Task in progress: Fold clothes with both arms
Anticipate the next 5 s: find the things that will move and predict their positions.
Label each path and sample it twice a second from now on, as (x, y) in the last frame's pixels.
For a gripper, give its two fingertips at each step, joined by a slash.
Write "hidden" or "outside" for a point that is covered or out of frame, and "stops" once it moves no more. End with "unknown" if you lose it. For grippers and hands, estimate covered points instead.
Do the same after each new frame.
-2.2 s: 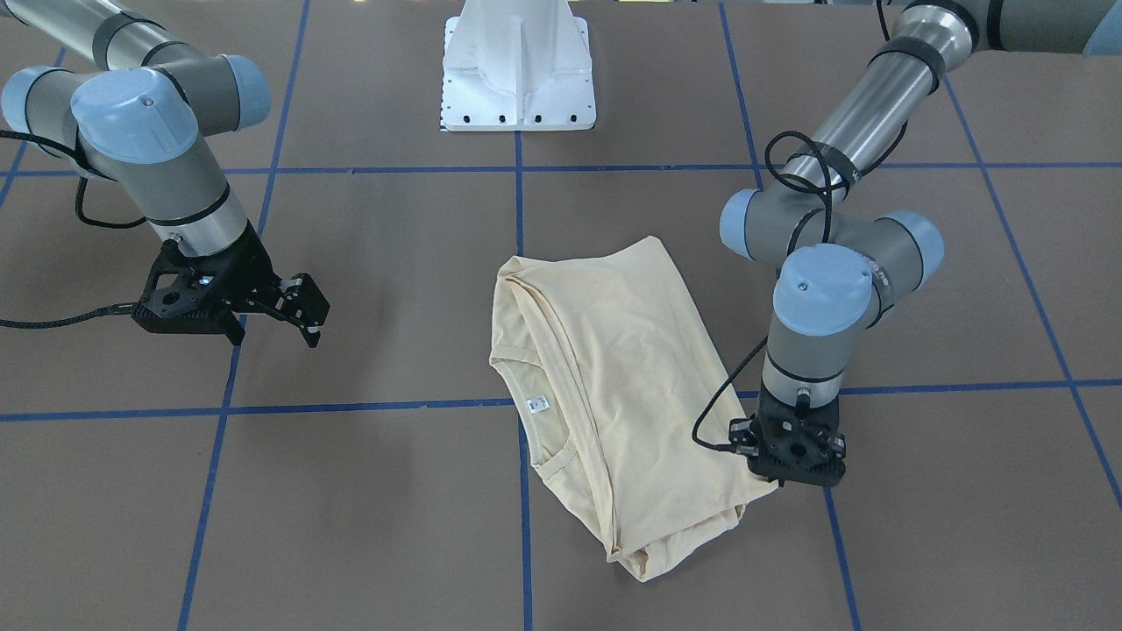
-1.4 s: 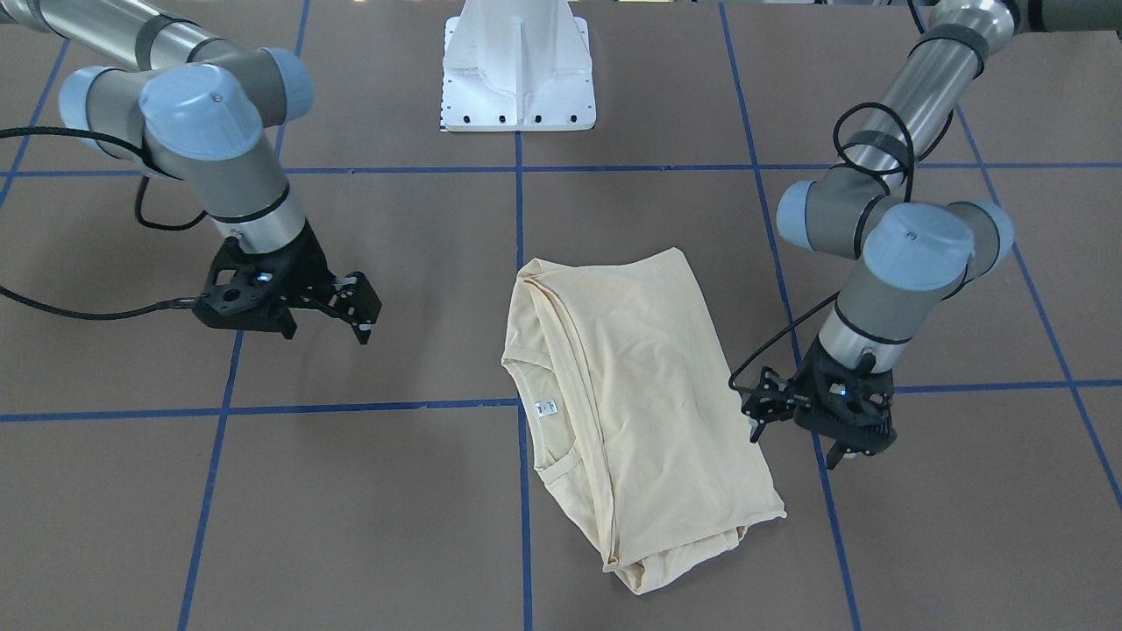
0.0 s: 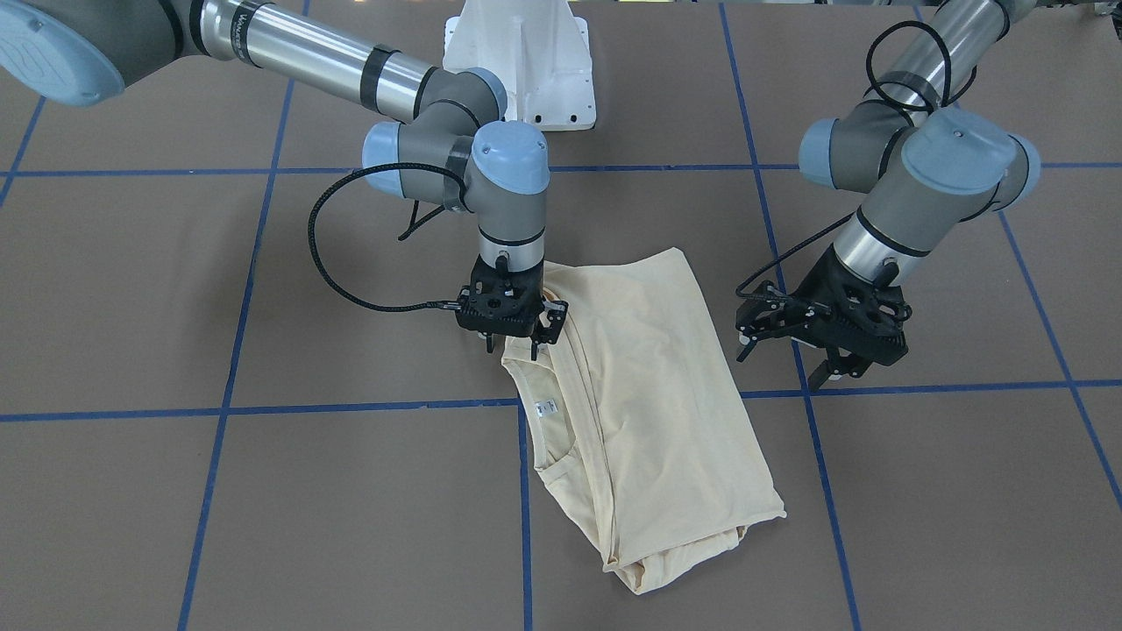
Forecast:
cream T-shirt: (635, 415) (635, 415) (633, 414) (615, 405) (549, 363) (542, 359) (540, 358) stops
robot's right gripper: (533, 355)/(491, 348) (529, 357)/(495, 351) (515, 355)/(510, 354) (488, 334)/(487, 334) (429, 276)/(429, 276) (444, 262)/(422, 260) (494, 261)/(444, 262) (495, 250)/(455, 258) (487, 246)/(461, 253) (480, 245)/(466, 249) (456, 235)/(456, 235)

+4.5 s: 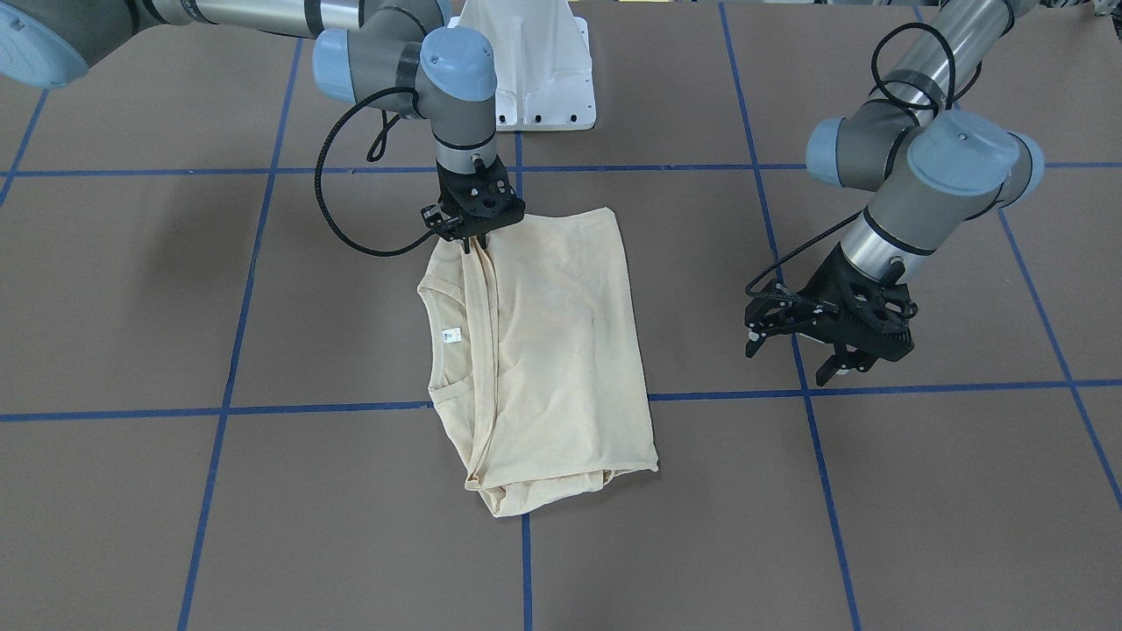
robot's left gripper: (815, 381)/(751, 355) (814, 381)/(750, 354) (813, 380)/(748, 353) (811, 378)/(747, 352) (740, 316)/(682, 293) (653, 233)/(601, 218) (622, 217)/(584, 210) (613, 222)/(579, 217) (607, 222)/(577, 218) (600, 222)/(576, 218) (597, 216)/(574, 213)
robot's right gripper: (480, 245)/(465, 249) (457, 236)/(457, 236) (425, 233)/(424, 233) (434, 239)/(406, 243) (425, 255)/(363, 263) (376, 253)/(313, 261) stops

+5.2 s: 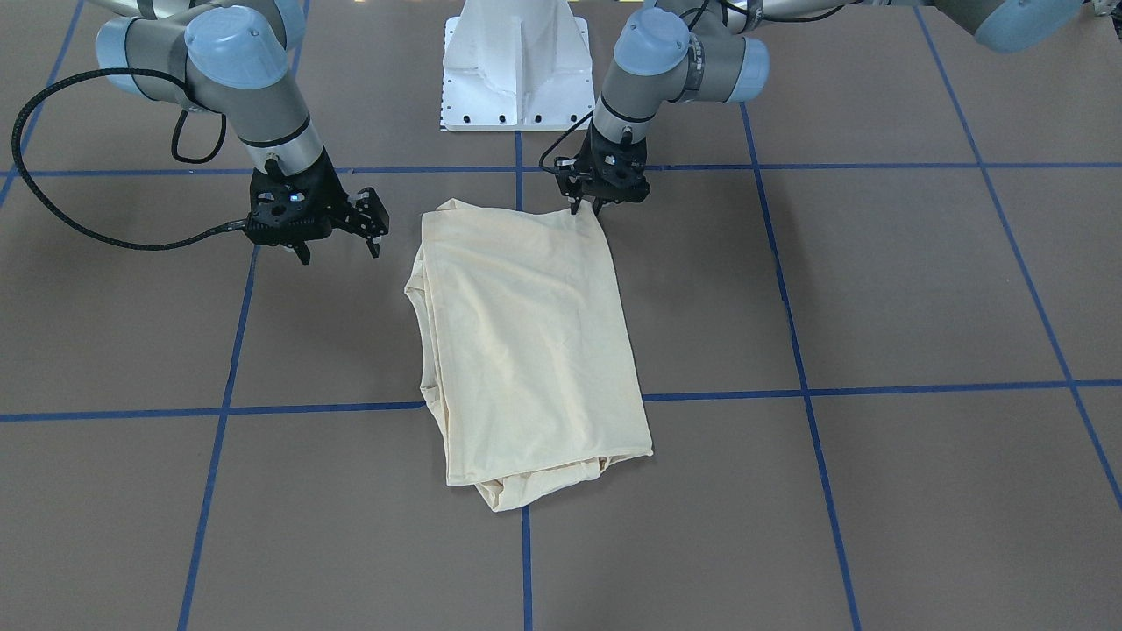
cream T-shirt: (528, 349) (528, 349) (528, 349) (528, 349) (528, 349) (528, 349) (528, 349) (520, 333) (513, 318) (508, 310) (502, 302)
robot's left gripper: (595, 214)/(575, 211) (584, 211)/(583, 211) (582, 209)/(581, 209) (583, 209)/(581, 209) (582, 209)/(581, 209) (582, 209)/(581, 208) (583, 209)/(582, 209) (580, 202)/(579, 202) (571, 147)/(570, 147) (583, 129)/(582, 128) (596, 175)/(594, 175)
robot's right gripper: (374, 254)/(311, 261) (398, 259)/(336, 264) (441, 268)/(385, 264) (448, 270)/(400, 266) (443, 271)/(406, 268) (443, 270)/(409, 268) (430, 269)/(428, 268) (432, 258)/(431, 258) (410, 198)/(409, 198) (408, 172)/(407, 172) (407, 217)/(406, 217)

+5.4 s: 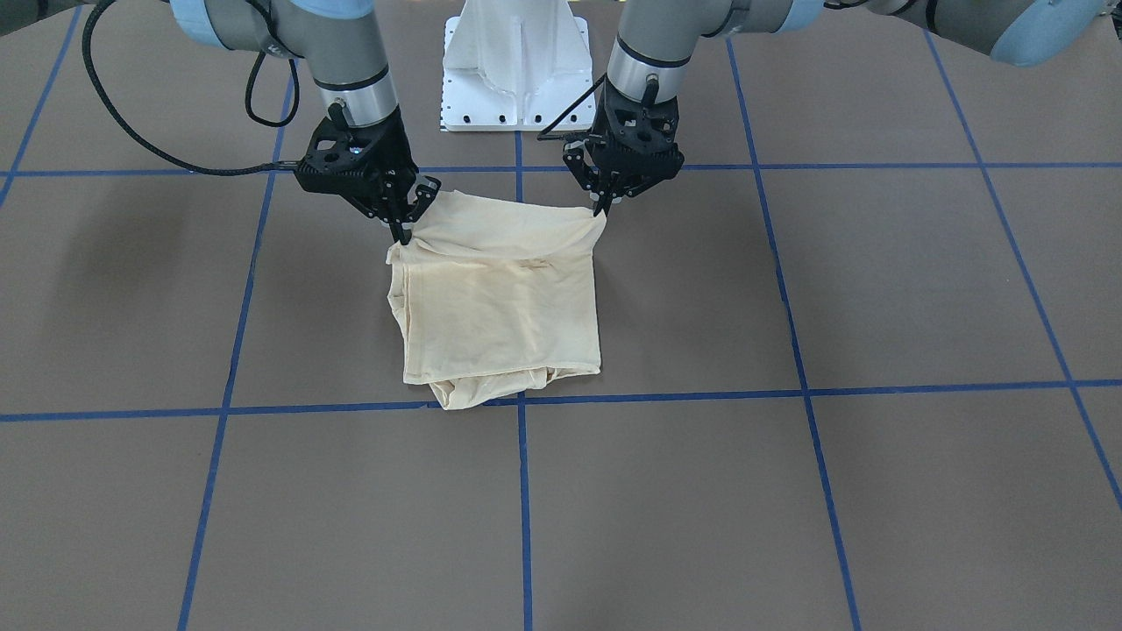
cream T-shirt: (498, 296) (499, 309) (500, 322) (501, 331) stops
robot's left gripper: (601, 214)/(599, 213) (601, 274)/(600, 274) (608, 330)/(606, 330) (637, 338)/(598, 330) (696, 328)/(632, 306) (701, 326)/(637, 305) (701, 325)/(637, 304) (697, 319)/(633, 298) stops
robot's right gripper: (404, 241)/(403, 241) (411, 289)/(410, 289) (408, 334)/(406, 334) (436, 336)/(397, 330) (503, 288)/(443, 276) (520, 267)/(467, 254) (508, 287)/(465, 277) (490, 329)/(460, 321) (461, 419)/(451, 417) (503, 425)/(450, 417) (488, 347)/(423, 335)

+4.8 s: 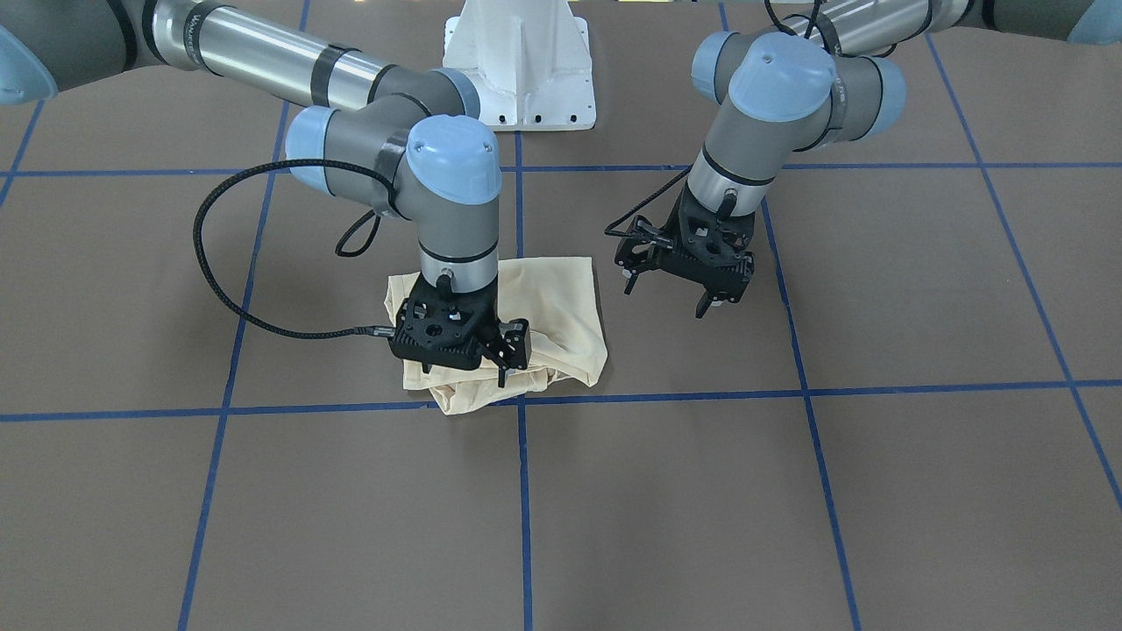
robot's left gripper: (696, 314)/(631, 291) (699, 311)/(634, 289) (698, 309)/(634, 287) (697, 308)/(632, 286) (697, 307)/(632, 286) (696, 307)/(632, 286) (694, 302)/(630, 280) (718, 261)/(652, 237) (867, 247)/(792, 220) (1120, 267)/(1029, 236) outside
robot's right gripper: (498, 383)/(431, 370) (482, 336)/(428, 327) (467, 337)/(427, 331) (460, 339)/(422, 334) (440, 344)/(439, 344) (420, 393)/(417, 393) (462, 422)/(421, 422) (416, 382)/(342, 383) (207, 330)/(121, 342) outside outside

